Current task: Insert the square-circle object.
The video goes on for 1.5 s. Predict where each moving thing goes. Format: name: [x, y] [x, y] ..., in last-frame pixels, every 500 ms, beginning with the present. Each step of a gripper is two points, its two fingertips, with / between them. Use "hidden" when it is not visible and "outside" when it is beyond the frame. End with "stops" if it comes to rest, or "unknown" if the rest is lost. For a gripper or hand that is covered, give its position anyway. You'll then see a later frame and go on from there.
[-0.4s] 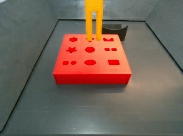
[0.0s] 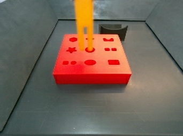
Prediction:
orange two-pronged peg: [85, 19] [70, 29] [65, 35] [61, 39]
robot gripper: outside [55, 13]/[77, 12] [51, 21]/[72, 19] [47, 26]/[68, 24]

